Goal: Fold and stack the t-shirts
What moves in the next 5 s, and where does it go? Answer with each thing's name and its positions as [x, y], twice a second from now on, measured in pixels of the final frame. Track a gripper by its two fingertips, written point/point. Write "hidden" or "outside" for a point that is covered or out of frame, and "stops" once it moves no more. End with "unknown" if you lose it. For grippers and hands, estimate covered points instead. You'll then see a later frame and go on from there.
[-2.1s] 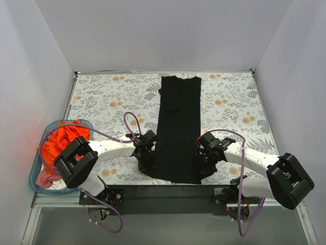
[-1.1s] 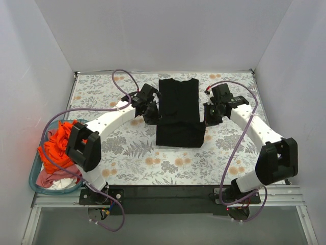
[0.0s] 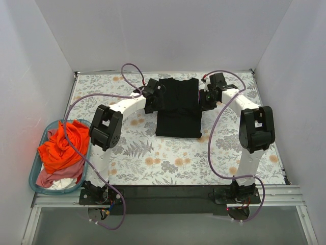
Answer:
black t-shirt: [179, 108] [179, 108] [176, 113] [174, 117] [172, 120] stops
robot's left gripper: [153, 112]/[163, 110] [166, 129]/[171, 129] [162, 137]/[166, 137] [157, 148]/[160, 147] [157, 149]/[160, 148] [157, 150]/[161, 149] [155, 142]/[160, 140] [150, 144]/[155, 142] [149, 147]/[151, 145] [147, 146]/[150, 143] [153, 154]/[156, 152]
robot's right gripper: [198, 110]/[201, 110] [188, 112]/[190, 112] [185, 111]/[186, 111] [177, 103]/[179, 102] [160, 128]/[162, 127] [161, 108]/[162, 108] [174, 109]/[175, 109] [181, 114]/[182, 115] [185, 151]/[187, 152] [187, 145]/[188, 146] [188, 149]/[189, 150]

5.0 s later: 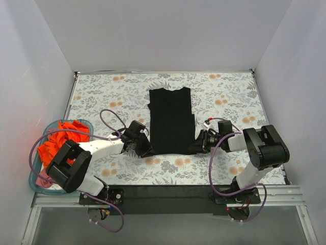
black t-shirt: [172, 122] [172, 122] [171, 122] [171, 121] [171, 121] [171, 121] [171, 121] [170, 127] [165, 151] [160, 134] [157, 128]
robot's left gripper: [152, 155]/[156, 152] [141, 152]/[151, 146] [143, 148]/[156, 144] [142, 150]/[155, 147] [142, 152]/[155, 149] [149, 152]/[155, 151] [153, 152]/[155, 151] [153, 158]/[155, 158] [149, 183]/[152, 183] [138, 141]/[140, 140] [133, 124]/[134, 123]
robot's right gripper: [188, 148]/[189, 150] [193, 137]/[198, 137] [192, 152]/[200, 152] [192, 153]/[197, 153] [192, 153]/[198, 152] [192, 153]/[198, 152] [192, 153]/[198, 151] [193, 158]/[193, 158] [196, 173]/[196, 173] [178, 124]/[178, 124] [172, 108]/[172, 108]

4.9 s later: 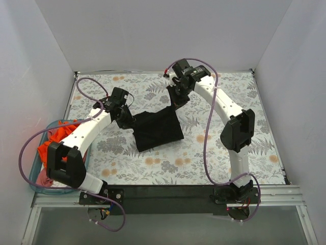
black t-shirt: [157, 129] [156, 125] [153, 123] [150, 122] [148, 120] [149, 122] [150, 128] [151, 131] [150, 130] stops
robot's left gripper: [133, 127]/[134, 126] [135, 119]/[136, 118] [132, 117]/[133, 116] [126, 111]/[128, 109] [119, 116]/[128, 108] [136, 129]/[141, 125] [136, 135]/[140, 131] [134, 135]/[140, 131] [132, 123]/[136, 119] [130, 122]/[136, 115] [130, 117]/[133, 114]
robot's right gripper: [173, 111]/[173, 111] [173, 110]/[173, 110] [171, 107]/[175, 106] [169, 96]/[174, 95] [163, 110]/[166, 110] [156, 122]/[158, 122] [160, 127]/[162, 128] [163, 125]/[166, 126] [157, 112]/[159, 113] [162, 107]/[165, 109] [158, 111]/[160, 112]

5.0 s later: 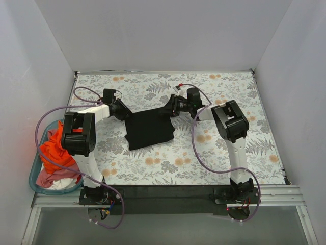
black t-shirt: [149, 128] [148, 128] [148, 128] [149, 128] [149, 128] [149, 128] [133, 117] [115, 105] [109, 103] [106, 103] [98, 101]
robot's left gripper: [130, 116]/[132, 113] [127, 115]/[132, 109] [134, 134]/[141, 127] [127, 137]/[135, 130] [118, 143]/[128, 135] [122, 141]/[129, 137] [122, 125]/[123, 124] [87, 107]/[90, 105] [104, 91]/[116, 89] [123, 103]/[134, 105] [124, 105]/[125, 105]
robot's right gripper: [158, 112]/[160, 113] [164, 114]/[166, 116] [162, 134]/[164, 136] [167, 134]/[169, 135] [181, 123]/[194, 121] [193, 129]/[207, 126] [194, 130]/[209, 126] [193, 129]/[207, 125] [193, 130]/[207, 126] [195, 134]/[209, 130] [195, 136]/[208, 132]

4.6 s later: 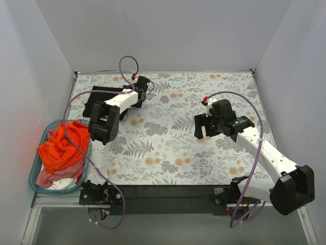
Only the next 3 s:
black t-shirt: [105, 103] [97, 101] [86, 97] stops
robot's left gripper: [122, 103]/[133, 106] [122, 104]/[123, 104] [102, 97]/[103, 97] [105, 91]/[113, 94] [137, 104]/[149, 103] [90, 123]/[105, 117] [91, 131]/[106, 124]
robot's right gripper: [195, 134]/[209, 130] [194, 136]/[208, 132] [191, 137]/[204, 134] [194, 132]/[208, 129] [218, 119]/[238, 118] [233, 129]/[254, 130] [238, 130]/[260, 132]

